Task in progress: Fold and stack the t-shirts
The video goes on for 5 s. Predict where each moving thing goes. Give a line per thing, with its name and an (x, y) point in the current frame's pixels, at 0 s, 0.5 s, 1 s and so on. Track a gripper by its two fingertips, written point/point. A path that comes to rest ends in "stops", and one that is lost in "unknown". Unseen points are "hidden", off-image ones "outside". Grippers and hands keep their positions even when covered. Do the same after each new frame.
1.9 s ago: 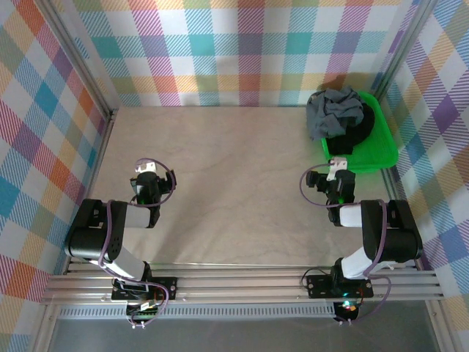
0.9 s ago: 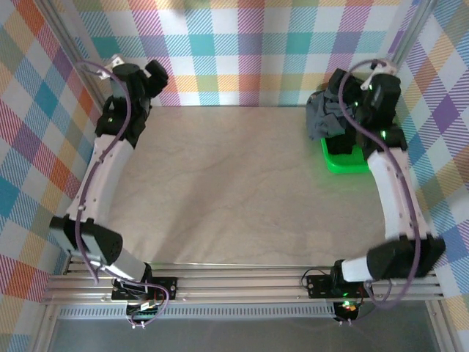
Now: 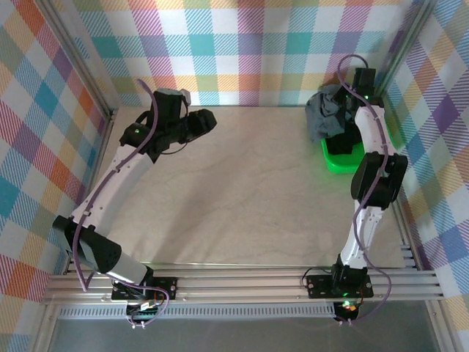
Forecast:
grey t-shirt: (332, 111) (287, 119) (239, 165) (240, 184) (241, 181) (242, 174) (235, 160) (225, 169) (219, 179) (218, 181) (216, 185)
robot's left gripper: (201, 127)/(212, 120) (175, 139)/(189, 131) (156, 157)/(172, 147) (180, 205)/(194, 197) (209, 218)/(218, 213) (203, 180)/(203, 179) (173, 133)/(174, 133) (145, 134)/(145, 133) (154, 164)/(165, 151) (163, 227)/(175, 213) (159, 218)/(160, 218)
robot's right gripper: (339, 97)/(340, 97) (288, 43)/(289, 43) (247, 141)/(259, 145) (249, 199)/(261, 198) (264, 195)/(276, 198) (274, 188)/(274, 189) (304, 137)/(304, 137) (311, 129)/(311, 129) (296, 153)/(306, 159) (291, 172)/(302, 176) (298, 186)/(299, 186)

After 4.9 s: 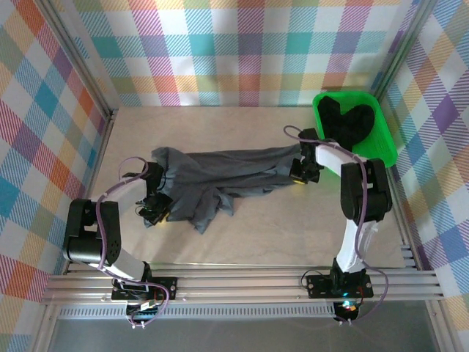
grey t-shirt: (217, 182) (213, 197) (218, 196) (223, 195) (226, 172) (218, 168) (218, 168) (218, 168) (218, 167) (219, 168) (222, 173)
robot's left gripper: (163, 218)/(163, 218) (149, 209)/(149, 209) (157, 184)/(157, 183) (157, 170)/(157, 169) (160, 82)/(160, 81) (167, 140)/(177, 127) (164, 224)/(172, 214) (167, 206)/(167, 206) (159, 210)/(167, 200) (165, 230)/(169, 226) (163, 205)/(164, 205)
robot's right gripper: (297, 181)/(298, 181) (295, 207)/(299, 208) (289, 200)/(301, 205) (294, 195)/(294, 195) (293, 126)/(293, 126) (291, 146)/(302, 153) (296, 195)/(307, 200) (302, 192)/(302, 192) (306, 185)/(306, 185) (306, 188)/(306, 188) (307, 189)/(307, 189)

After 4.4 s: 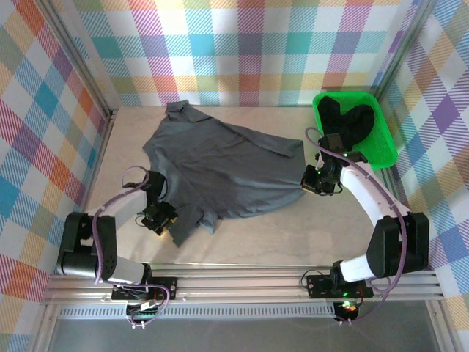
grey t-shirt: (218, 167) (221, 172) (224, 177) (225, 179) (222, 175) (222, 175) (222, 175) (222, 175) (222, 175) (223, 173) (224, 172)
robot's left gripper: (165, 230)/(172, 222) (166, 214)/(166, 213) (156, 211)/(156, 210) (164, 193)/(165, 193) (155, 190)/(165, 180) (147, 213)/(157, 206) (150, 208)/(159, 203) (156, 208)/(161, 204) (159, 213)/(161, 211) (154, 186)/(154, 186) (150, 181)/(151, 181)
robot's right gripper: (306, 188)/(306, 188) (306, 189)/(307, 189) (315, 190)/(315, 190) (314, 188)/(314, 188) (309, 181)/(313, 183) (308, 189)/(318, 194) (305, 188)/(316, 193) (304, 189)/(314, 194) (304, 188)/(314, 194) (311, 197)/(320, 202) (307, 195)/(312, 199)

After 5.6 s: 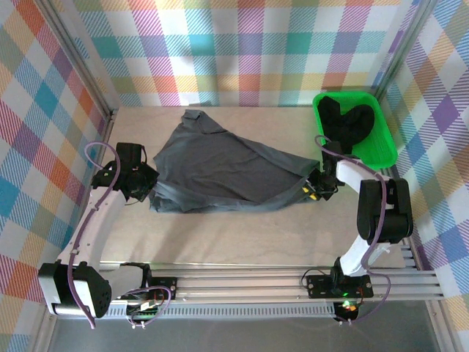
grey t-shirt: (224, 172) (224, 172) (224, 171) (225, 165) (228, 141) (220, 149) (222, 117) (225, 85) (226, 114) (227, 143) (228, 156)
robot's left gripper: (151, 182)/(152, 182) (152, 182)/(152, 182) (152, 182)/(152, 182) (155, 160)/(156, 160) (126, 99)/(126, 99) (86, 100)/(86, 99) (164, 112)/(164, 112) (109, 31)/(109, 30) (158, 184)/(160, 175) (163, 185)/(167, 177) (173, 172)/(176, 167)
robot's right gripper: (307, 191)/(311, 194) (306, 191)/(311, 196) (308, 194)/(309, 194) (313, 155)/(313, 155) (327, 99)/(327, 99) (345, 112)/(345, 112) (299, 113)/(299, 114) (341, 39)/(341, 39) (319, 154)/(321, 157) (309, 174)/(316, 180) (285, 173)/(291, 177)

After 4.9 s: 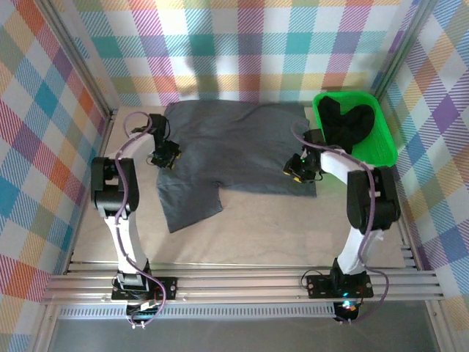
grey t-shirt: (228, 154) (226, 166) (232, 178) (231, 180) (230, 180) (230, 180) (230, 180) (228, 183) (233, 176) (234, 168) (234, 167)
robot's left gripper: (172, 165)/(176, 159) (166, 202)/(170, 196) (171, 212)/(175, 203) (164, 240)/(174, 230) (176, 254)/(179, 252) (170, 238)/(170, 238) (164, 238)/(164, 238) (160, 244)/(160, 244) (166, 204)/(166, 204) (166, 164)/(166, 164) (164, 161)/(164, 161)
robot's right gripper: (287, 172)/(294, 176) (282, 187)/(290, 190) (296, 195)/(305, 199) (303, 195)/(314, 201) (307, 211)/(318, 218) (317, 210)/(326, 218) (326, 220)/(329, 223) (320, 221)/(320, 221) (318, 210)/(318, 210) (313, 180)/(313, 180) (311, 174)/(311, 174)

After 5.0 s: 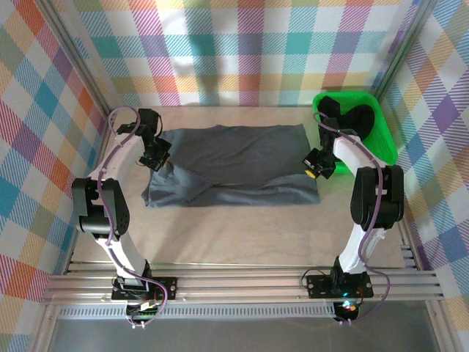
grey t-shirt: (234, 167) (234, 166) (234, 166) (234, 166) (233, 171) (229, 190) stops
robot's left gripper: (164, 161)/(164, 161) (158, 164)/(159, 163) (159, 162)/(164, 156) (160, 190)/(162, 187) (154, 202)/(154, 202) (143, 227)/(147, 221) (173, 226)/(180, 214) (183, 220)/(184, 218) (186, 196)/(186, 196) (201, 188)/(201, 188) (187, 176)/(200, 172)
robot's right gripper: (311, 174)/(311, 174) (313, 175)/(313, 175) (309, 170)/(314, 174) (308, 182)/(311, 184) (302, 191)/(307, 193) (304, 218)/(312, 222) (271, 181)/(281, 188) (268, 181)/(277, 188) stops

